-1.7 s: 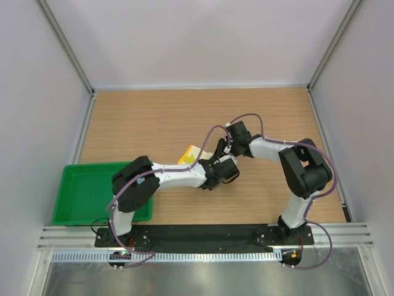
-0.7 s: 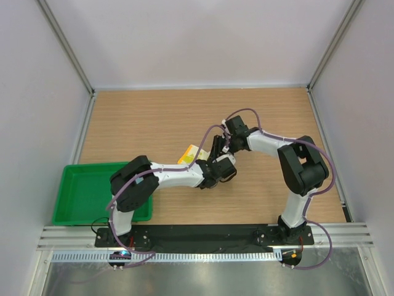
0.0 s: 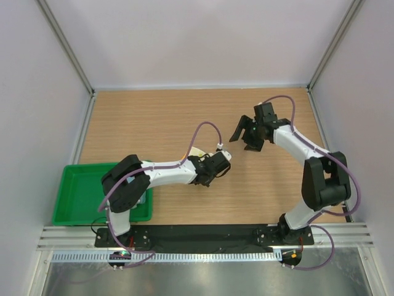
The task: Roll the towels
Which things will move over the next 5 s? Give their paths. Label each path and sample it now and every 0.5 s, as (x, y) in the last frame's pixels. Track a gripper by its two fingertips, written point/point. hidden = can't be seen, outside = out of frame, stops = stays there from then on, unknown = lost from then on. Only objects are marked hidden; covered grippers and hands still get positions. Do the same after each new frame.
robot's left gripper: (202, 177)/(204, 178) (204, 176)/(205, 177) (207, 176)/(208, 176) (201, 173)/(202, 172) (197, 173)/(198, 172) (195, 173)/(197, 172) (195, 173)/(196, 172) (190, 172)/(193, 170) (180, 167)/(197, 164) (191, 162)/(211, 170) (199, 167)/(211, 174)
robot's right gripper: (230, 141)/(244, 148) (230, 144)/(243, 152) (224, 150)/(235, 158) (221, 152)/(232, 159) (212, 164)/(223, 168) (204, 160)/(213, 163) (201, 163)/(203, 163) (201, 163)/(204, 163) (204, 165)/(206, 165) stops

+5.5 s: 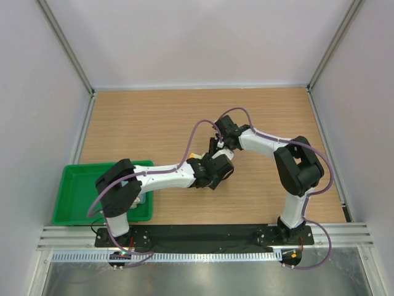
robot's left gripper: (202, 172)/(212, 180) (200, 174)/(208, 180) (201, 173)/(202, 174) (204, 170)/(204, 170) (207, 169)/(207, 169) (207, 169)/(208, 169) (205, 169)/(205, 169) (202, 170)/(203, 170) (202, 171)/(202, 171) (200, 173)/(201, 172) (191, 173)/(197, 171)
robot's right gripper: (206, 166)/(209, 167) (206, 167)/(208, 168) (205, 165)/(208, 166) (207, 158)/(220, 163) (220, 134)/(230, 142) (213, 152)/(221, 159) (205, 157)/(214, 163) (204, 157)/(213, 163) (198, 161)/(205, 164) (198, 163)/(200, 165) (196, 164)/(198, 165)

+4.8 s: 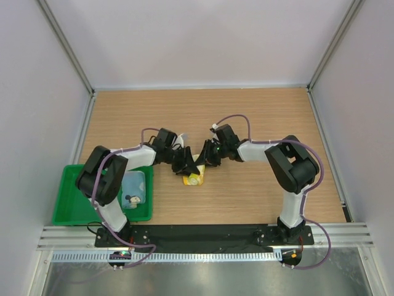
yellow and white towel: (194, 170) (194, 159) (169, 153) (123, 168) (107, 177) (109, 187) (117, 192) (120, 191) (122, 190) (126, 188) (127, 187)
rolled blue Mickey towel: (133, 189) (133, 189) (133, 189) (133, 189) (133, 189) (135, 190) (138, 192) (141, 191) (143, 188) (147, 187) (149, 185)
green plastic tray: (103, 193) (103, 193) (103, 193) (103, 193) (103, 193) (103, 193) (104, 193) (106, 192) (108, 191) (113, 189) (115, 188)
robot's left gripper: (195, 175)/(199, 173) (183, 158)/(190, 157) (147, 146)/(156, 145) (100, 162)/(116, 159) (90, 173)/(107, 169) (87, 174)/(106, 170) (92, 173)/(110, 169) (92, 172)/(111, 169) (93, 172)/(112, 168) stops
robot's right gripper: (196, 165)/(198, 166) (194, 155)/(197, 156) (171, 143)/(174, 144) (119, 164)/(122, 164) (95, 173)/(98, 173) (109, 185)/(112, 185) (117, 188)/(122, 187) (114, 187)/(126, 186) (114, 183)/(131, 181) (118, 180)/(137, 178) (124, 175)/(143, 173)

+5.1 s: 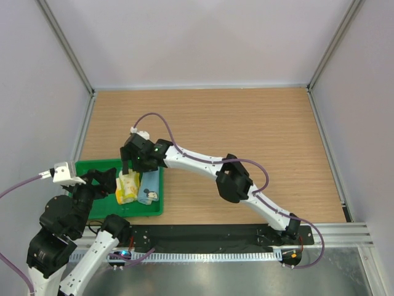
robot's left gripper: (95, 170)/(114, 166) (99, 167)/(118, 163) (107, 159)/(130, 157) (114, 147)/(139, 145) (116, 140)/(141, 140) (114, 135)/(140, 135) (107, 141)/(133, 139) (107, 142)/(133, 140) (109, 142)/(134, 140) stops
robot's right gripper: (124, 173)/(144, 171) (124, 162)/(144, 159) (151, 155)/(172, 148) (186, 159)/(208, 149) (206, 154)/(228, 149) (223, 151)/(247, 149) (260, 140)/(284, 144) (270, 145)/(291, 152) (275, 143)/(294, 151) (266, 145)/(285, 149) (262, 145)/(281, 146)

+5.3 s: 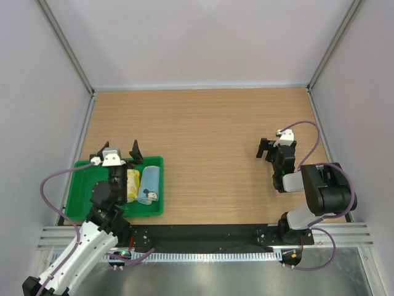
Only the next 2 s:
robot's left gripper: (110, 141)/(135, 139) (110, 141)/(135, 139) (114, 141)/(139, 140) (163, 150)/(181, 166) (120, 148)/(146, 151)

